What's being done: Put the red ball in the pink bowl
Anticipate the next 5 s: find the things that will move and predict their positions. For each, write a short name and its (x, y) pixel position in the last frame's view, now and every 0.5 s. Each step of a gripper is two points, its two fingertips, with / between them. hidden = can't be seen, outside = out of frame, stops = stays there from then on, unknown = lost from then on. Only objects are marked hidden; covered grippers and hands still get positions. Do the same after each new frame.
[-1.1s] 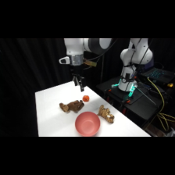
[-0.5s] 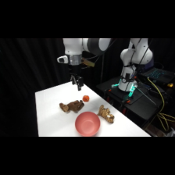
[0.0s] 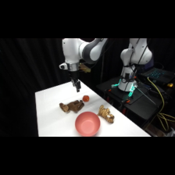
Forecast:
red-orange ball: (86, 98) (86, 98) (86, 98) (86, 98) (86, 98) (86, 98) (87, 99) (86, 99) (82, 96) (80, 101) (78, 111)
gripper: (74, 86)/(78, 92) (79, 88)/(83, 93) (81, 91)/(84, 96) (82, 92)/(84, 97) (85, 95)/(87, 100) (87, 95)/(89, 100) (88, 98)/(88, 99) (86, 98)/(87, 98) (82, 94)/(83, 94) (81, 99)/(81, 99) (79, 109)/(79, 110)

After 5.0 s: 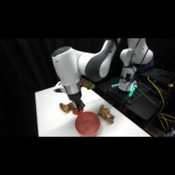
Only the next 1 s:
red-orange ball: (78, 111) (79, 115) (80, 118)
gripper: (79, 109)/(79, 110) (80, 113)/(81, 113) (79, 111)/(81, 113)

